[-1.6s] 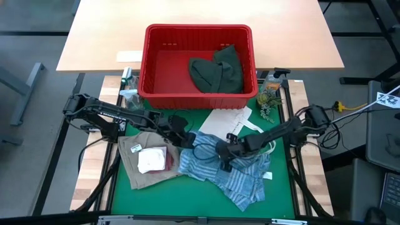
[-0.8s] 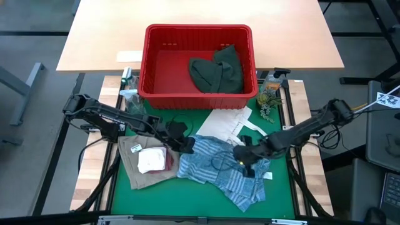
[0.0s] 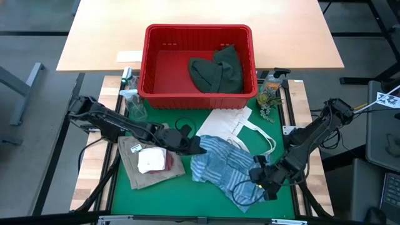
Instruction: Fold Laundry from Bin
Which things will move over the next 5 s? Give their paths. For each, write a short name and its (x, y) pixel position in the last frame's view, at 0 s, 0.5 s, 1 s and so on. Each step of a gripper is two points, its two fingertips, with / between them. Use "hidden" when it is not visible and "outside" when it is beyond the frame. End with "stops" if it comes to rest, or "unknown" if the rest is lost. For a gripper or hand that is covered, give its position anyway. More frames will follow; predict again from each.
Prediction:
blue striped shorts: (231, 170) (233, 171) (236, 172) (241, 176) (243, 178) (246, 179) (249, 182) stops
robot's left gripper: (205, 152)/(206, 152) (215, 153)/(216, 153) (226, 159)/(226, 159) (246, 173)/(246, 173) (249, 172)/(249, 172) (248, 178)/(248, 178) (257, 186)/(257, 187) (255, 185)/(257, 187) (262, 186)/(262, 190) (261, 183)/(259, 187) (262, 171)/(259, 175)
robot's right gripper: (253, 183)/(253, 183) (252, 183)/(252, 183) (252, 184)/(252, 183) (256, 184)/(256, 184) (258, 183)/(258, 183) (258, 183)/(258, 183) (258, 184)/(258, 184) (266, 185)/(266, 185) (264, 182)/(264, 182) (262, 181)/(262, 181) (272, 185)/(272, 185)

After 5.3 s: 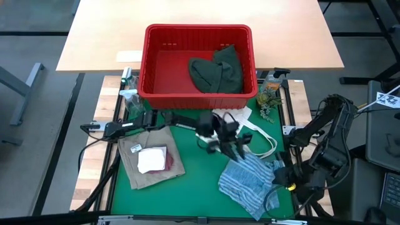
robot's left gripper: (243, 161)/(237, 163) (240, 155)/(233, 156) (248, 147)/(242, 148) (250, 133)/(243, 136) (270, 113)/(266, 119) (238, 125)/(238, 132) (234, 160)/(234, 166) (236, 178)/(234, 184) (230, 181)/(228, 186) (220, 165)/(218, 170) (228, 180)/(227, 186)
robot's right gripper: (273, 184)/(273, 184) (271, 184)/(271, 183) (273, 187)/(273, 187) (273, 188)/(273, 188) (273, 188)/(273, 188) (270, 187)/(270, 187) (259, 183)/(259, 183) (267, 174)/(267, 174) (269, 175)/(269, 175) (262, 181)/(262, 181) (256, 184)/(256, 184)

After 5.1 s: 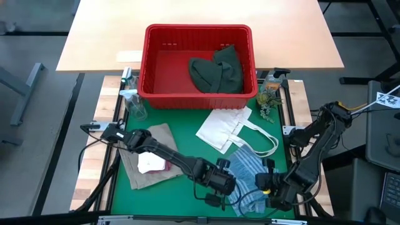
robot's left gripper: (228, 182)/(227, 188) (227, 188)/(227, 194) (222, 168)/(222, 174) (220, 171)/(219, 177) (217, 183)/(217, 189) (221, 184)/(220, 190) stops
robot's right gripper: (255, 184)/(255, 184) (252, 183)/(252, 183) (255, 197)/(255, 197) (257, 181)/(257, 181) (261, 183)/(261, 183) (255, 206)/(255, 206) (254, 207)/(254, 203) (253, 202)/(253, 194) (254, 196)/(254, 188) (251, 193)/(251, 188) (263, 201)/(263, 201)

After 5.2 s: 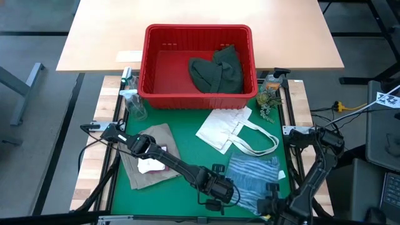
blue striped shorts: (252, 182) (253, 182) (252, 184) (252, 184) (245, 183) (238, 184) (237, 186) (239, 186) stops
robot's left gripper: (224, 185)/(223, 191) (229, 182)/(228, 187) (243, 179)/(242, 185) (236, 171)/(235, 177) (221, 175)/(220, 181) (215, 182)/(215, 188) (219, 169)/(219, 174) (221, 162)/(221, 168) (215, 161)/(215, 166) (220, 163)/(221, 169) (222, 181)/(221, 187)
robot's right gripper: (266, 206)/(266, 205) (274, 214)/(273, 207) (256, 204)/(256, 197) (266, 213)/(265, 207) (259, 208)/(257, 202) (260, 209)/(257, 202) (245, 182)/(244, 175) (251, 166)/(251, 160) (253, 167)/(253, 161) (252, 174)/(252, 168) (257, 189)/(256, 182)

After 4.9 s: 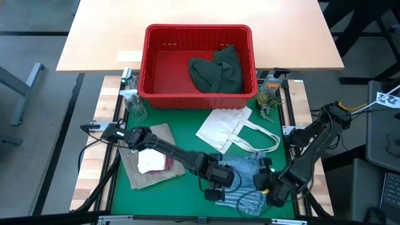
robot's left gripper: (221, 177)/(221, 183) (225, 190)/(225, 196) (226, 193)/(225, 199) (222, 191)/(221, 197) (225, 186)/(225, 192) (223, 187)/(223, 192) (212, 179)/(211, 185) (187, 166)/(187, 172) (192, 169)/(192, 174) (202, 174)/(202, 178) (202, 175)/(203, 181)
robot's right gripper: (257, 186)/(256, 179) (252, 200)/(251, 193) (256, 211)/(254, 205) (264, 216)/(262, 209) (255, 210)/(253, 203) (266, 213)/(264, 207) (271, 200)/(270, 194) (280, 192)/(280, 185) (279, 181)/(281, 175) (273, 188)/(274, 182) (277, 192)/(278, 186)

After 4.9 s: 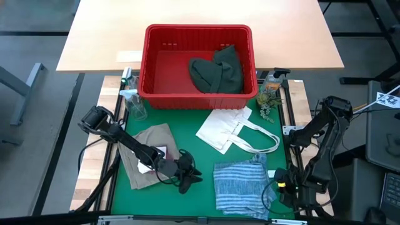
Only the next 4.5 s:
blue striped shorts: (243, 187) (243, 187) (243, 187) (243, 188) (241, 190) (238, 190) (236, 189) (235, 187) (226, 185) (218, 184)
robot's left gripper: (202, 175)/(203, 180) (202, 175)/(203, 180) (202, 176)/(203, 182) (202, 177)/(203, 182) (204, 180)/(206, 185) (207, 185)/(211, 189) (210, 184)/(212, 187) (211, 186)/(211, 186) (210, 187)/(210, 187) (198, 181)/(198, 181)
robot's right gripper: (276, 191)/(278, 186) (276, 191)/(279, 183) (269, 187)/(275, 179) (264, 182)/(272, 177) (259, 189)/(267, 184) (256, 191)/(263, 186) (253, 187)/(258, 184) (253, 185)/(253, 184) (246, 189)/(246, 189) (232, 182)/(232, 182)

